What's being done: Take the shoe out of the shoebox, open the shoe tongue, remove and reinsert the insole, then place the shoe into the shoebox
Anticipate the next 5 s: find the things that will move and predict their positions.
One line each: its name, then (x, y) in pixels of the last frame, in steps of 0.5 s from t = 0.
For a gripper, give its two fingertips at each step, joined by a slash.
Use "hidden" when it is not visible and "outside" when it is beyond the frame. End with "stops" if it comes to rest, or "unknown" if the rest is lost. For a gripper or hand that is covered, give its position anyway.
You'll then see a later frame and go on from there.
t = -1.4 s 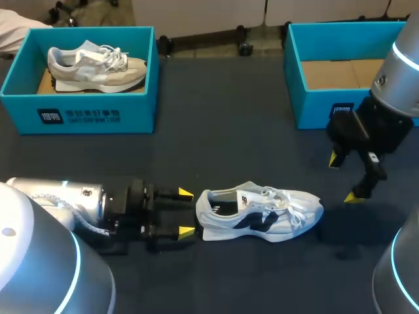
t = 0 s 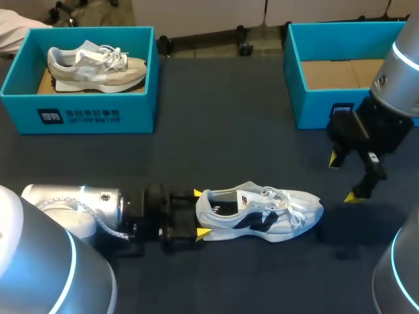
robot's left gripper: (207, 200)/(211, 230) (212, 201)/(216, 231) (216, 202)/(219, 231) (220, 202)/(223, 231) stops
robot's right gripper: (349, 201)/(335, 169) (349, 201)/(335, 169) (349, 201)/(335, 169) (349, 201)/(335, 169) (349, 201)/(335, 169) (349, 201)/(335, 169) (330, 191)/(332, 161) (294, 187)/(317, 162) (270, 181)/(306, 167) (250, 190)/(290, 184) (245, 190)/(284, 181)

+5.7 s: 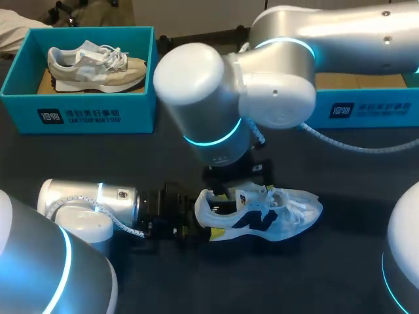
robot's right gripper: (229, 196)/(266, 189) (233, 204)/(269, 195) (232, 207)/(267, 197) (245, 207)/(278, 195) (256, 200)/(273, 195) (261, 197)/(276, 194) (266, 196)/(269, 196) (275, 189)/(276, 189) (298, 188)/(300, 188) (310, 193)/(311, 193) (307, 194)/(322, 195)

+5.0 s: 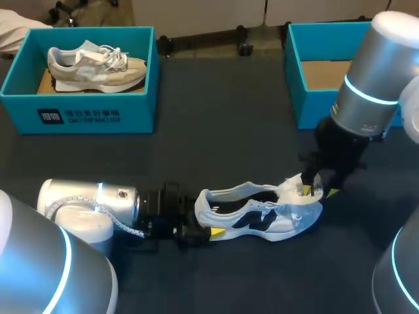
robot's right gripper: (307, 194)/(322, 195) (290, 184)/(327, 182) (283, 179)/(294, 175) (264, 183)/(264, 183) (257, 184)/(257, 184) (239, 192)/(239, 192) (235, 190)/(235, 190) (237, 197)/(237, 197) (236, 202)/(236, 202) (236, 202)/(236, 202) (241, 202)/(241, 202)

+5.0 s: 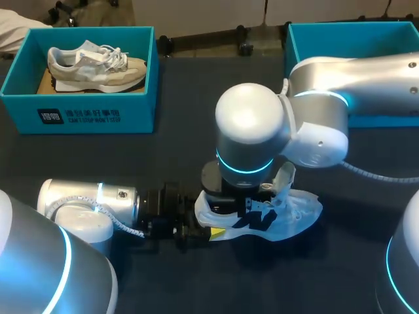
robot's right gripper: (241, 202)/(241, 202) (252, 206)/(253, 196) (254, 207)/(254, 195) (255, 216)/(254, 205) (256, 221)/(256, 221) (254, 222)/(254, 222) (252, 212)/(252, 212) (249, 206)/(250, 201) (242, 209)/(243, 199) (243, 214)/(244, 199) (242, 219)/(241, 204)

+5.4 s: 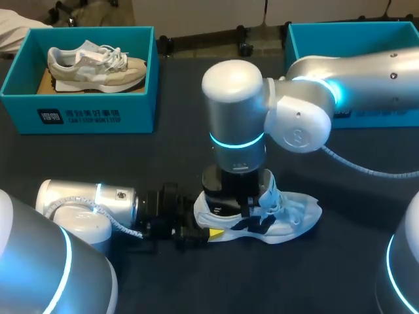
black insole with blue edge: (255, 213) (255, 213) (255, 213) (255, 211) (255, 208) (254, 207) (253, 204) (251, 205) (245, 204) (240, 202) (240, 202)
robot's right gripper: (248, 219)/(248, 215) (247, 221)/(247, 219) (252, 218)/(252, 217) (256, 211)/(256, 210) (255, 204)/(255, 203) (255, 204)/(255, 203) (256, 201)/(256, 200) (259, 204)/(259, 204) (250, 207)/(245, 193) (242, 198)/(238, 184) (237, 195)/(233, 183)

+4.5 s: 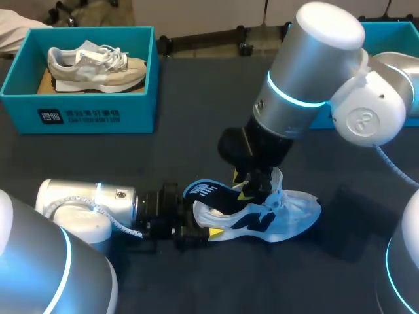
robot's right gripper: (242, 198)/(238, 184) (237, 195)/(233, 183) (231, 192)/(229, 182) (226, 186)/(226, 186) (225, 178)/(225, 178) (226, 184)/(224, 171) (225, 184)/(223, 171) (220, 188)/(215, 176) (220, 194)/(217, 185) (218, 200)/(216, 194) (211, 193)/(211, 193)

